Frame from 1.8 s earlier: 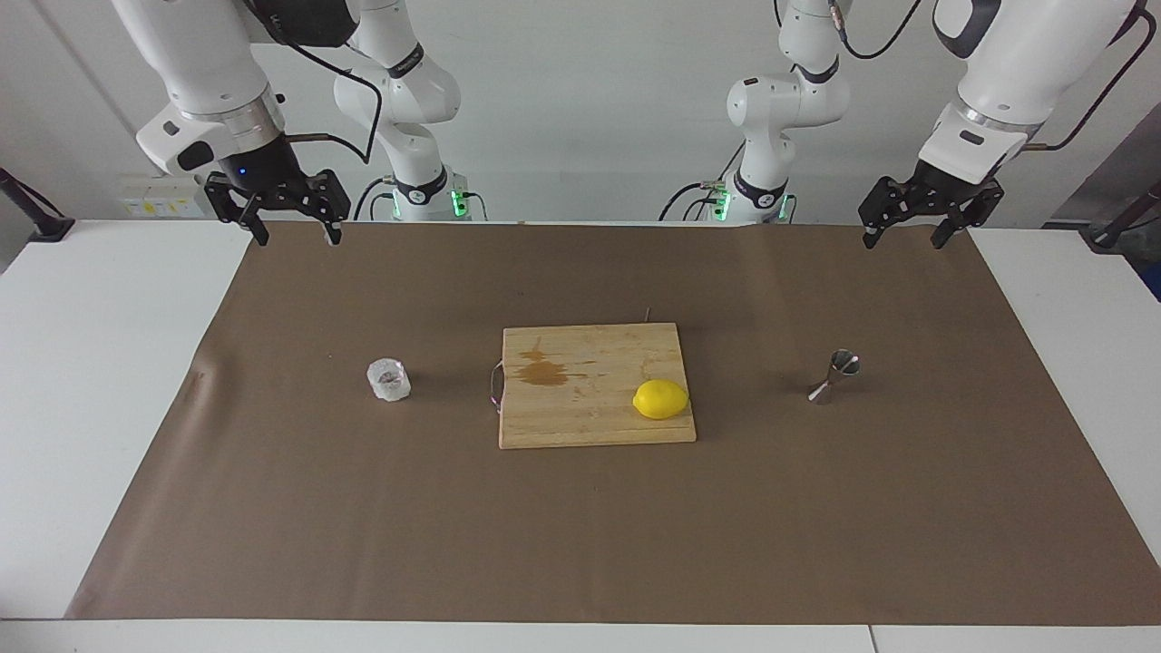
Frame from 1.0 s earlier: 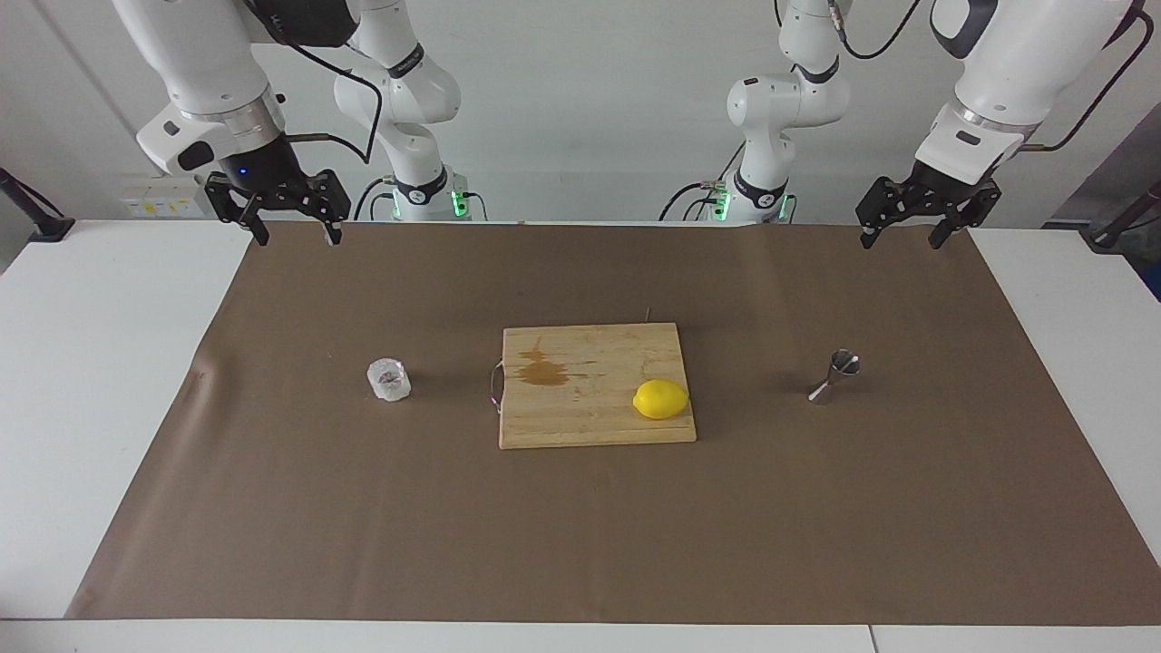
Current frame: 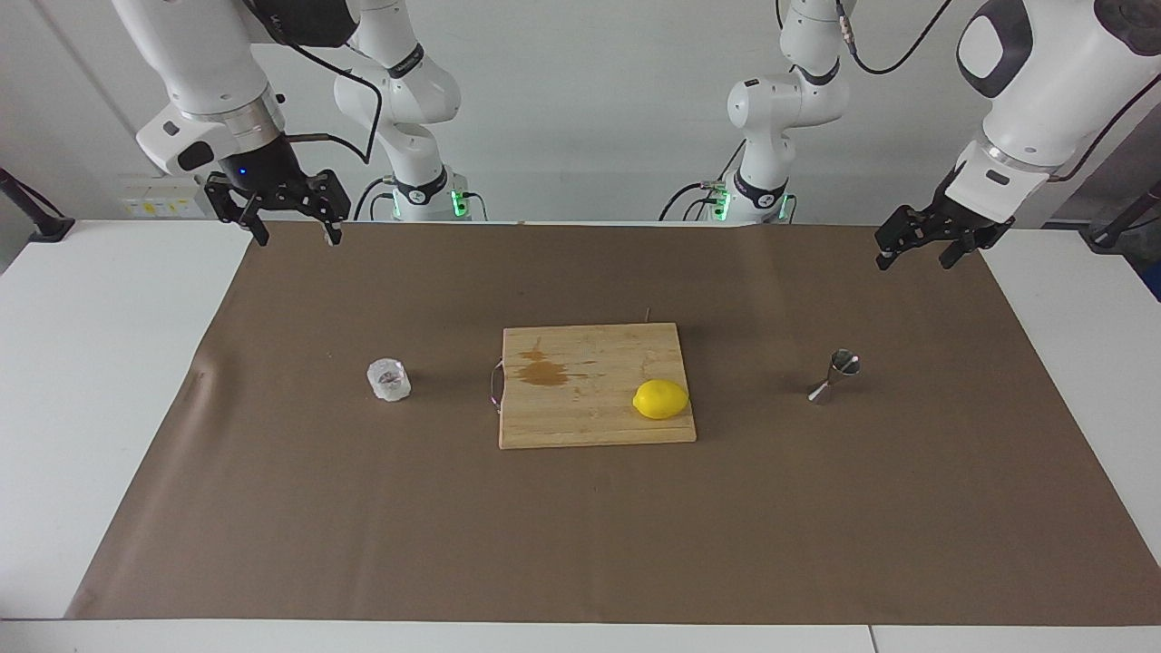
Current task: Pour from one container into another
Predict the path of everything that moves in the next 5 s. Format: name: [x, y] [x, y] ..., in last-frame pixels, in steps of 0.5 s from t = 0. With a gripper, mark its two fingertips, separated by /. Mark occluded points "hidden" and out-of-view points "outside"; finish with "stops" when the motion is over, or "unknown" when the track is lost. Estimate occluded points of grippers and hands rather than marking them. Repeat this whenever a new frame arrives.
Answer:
robot's left gripper: [886, 263]/[945, 261] [882, 266]/[937, 258] [882, 287]/[914, 266] [877, 335]/[869, 297] [883, 350]/[848, 313] [881, 365]/[835, 331] [884, 371]/[834, 343] [874, 375]/[824, 347] [868, 375]/[827, 352] [864, 374]/[825, 353] [855, 373]/[830, 358]

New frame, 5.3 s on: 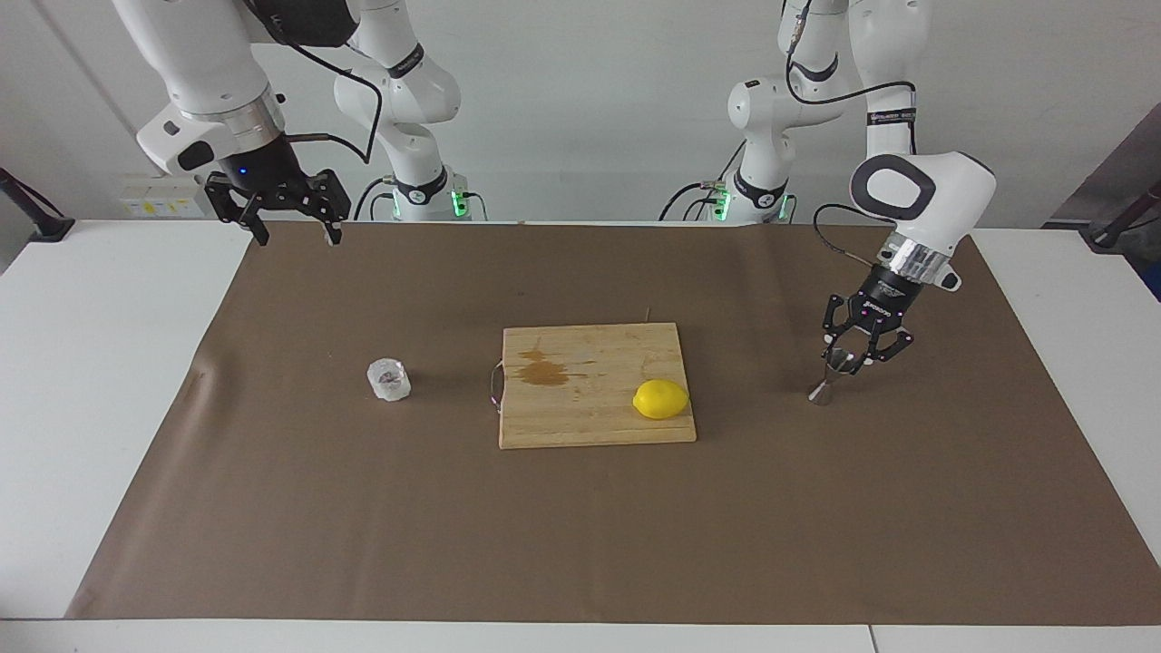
steel jigger: [831, 377] [820, 377] [811, 374] [723, 356] [656, 343] [593, 339] [560, 348] [553, 356] stops
robot's left gripper: [855, 373]/[830, 358] [850, 371]/[825, 355] [839, 366]/[814, 347] [714, 342]/[696, 320] [611, 332]/[596, 312] [569, 345]/[556, 326] [562, 351]/[551, 332] [567, 354]/[551, 328] [573, 352]/[556, 317] [610, 341]/[608, 306] [641, 340]/[670, 315]
robot's right gripper: [267, 240]/[335, 239] [267, 240]/[335, 239] [267, 240]/[335, 239] [267, 240]/[335, 239] [267, 240]/[335, 239] [267, 239]/[335, 237] [268, 254]/[335, 236] [287, 296]/[333, 257] [327, 341]/[347, 296] [358, 377]/[366, 333] [378, 394]/[383, 352]

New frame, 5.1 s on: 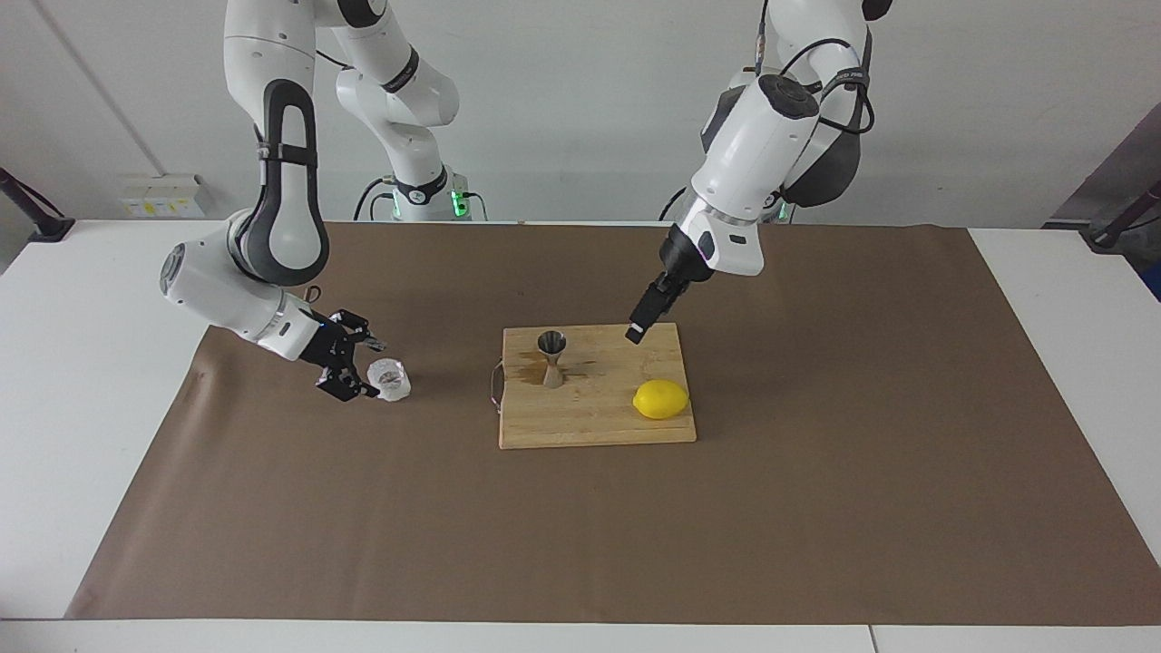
small clear glass: [388, 379] [390, 378] [390, 377] [410, 375] [439, 373] [479, 360] [506, 347] [516, 341] stops
robot's left gripper: [649, 341]/[682, 318] [724, 336]/[775, 325] [814, 311]/[872, 310] [849, 281]/[912, 285] [857, 254]/[921, 259] [856, 243]/[920, 249] stops
robot's right gripper: [381, 396]/[386, 354] [393, 398]/[397, 368] [395, 395]/[399, 373] [422, 398]/[426, 375] [460, 389]/[464, 366] [486, 379]/[490, 355] [506, 367]/[505, 344] [528, 359]/[520, 339] [532, 357]/[519, 338] [523, 355]/[509, 337] [527, 350]/[511, 332]

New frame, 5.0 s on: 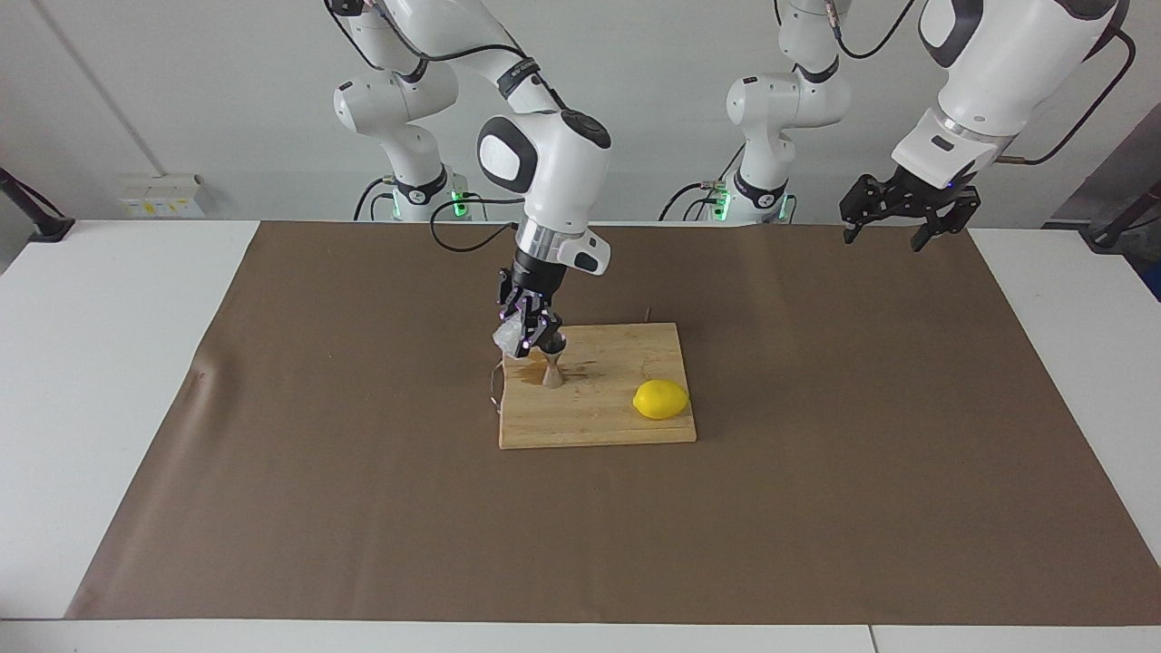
small clear glass: [513, 336] [519, 330] [513, 327] [519, 323] [519, 323] [525, 324] [525, 328] [488, 337] [458, 348] [425, 353] [400, 360]
robot's left gripper: [853, 238]/[915, 244] [873, 240]/[934, 243] [875, 240]/[936, 243] [878, 240]/[940, 243] [876, 240]/[937, 243] [880, 240]/[941, 243] [881, 243]/[942, 246] [876, 246]/[936, 246] [868, 247]/[931, 245] [863, 246]/[924, 246] [861, 247]/[921, 247]
robot's right gripper: [527, 350]/[511, 332] [525, 351]/[509, 333] [521, 347]/[505, 328] [526, 345]/[509, 327] [526, 345]/[511, 327] [531, 346]/[521, 326] [515, 353]/[510, 332] [490, 358]/[489, 334] [453, 367]/[455, 342] [422, 373]/[426, 350] [398, 378]/[400, 356]

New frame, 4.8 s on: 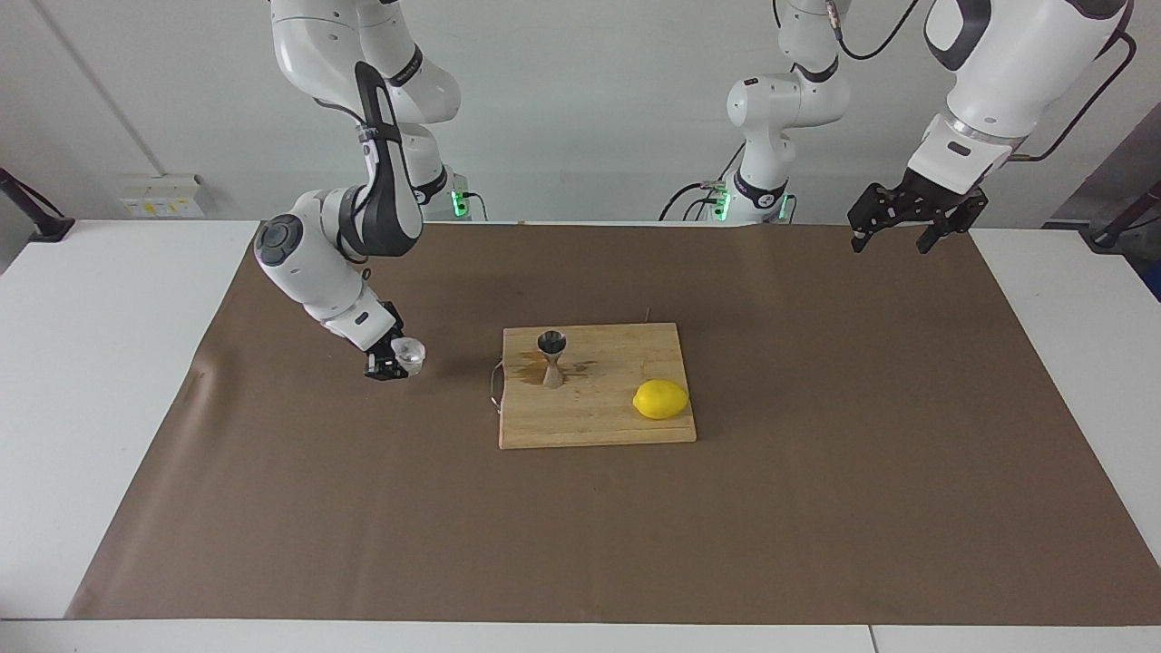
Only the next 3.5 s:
robot's right gripper: [406, 376]/[409, 353] [399, 381]/[402, 349] [394, 379]/[401, 337] [378, 355]/[400, 312] [337, 334]/[384, 296] [293, 309]/[360, 292] [283, 256]/[350, 254] [293, 239]/[359, 238]

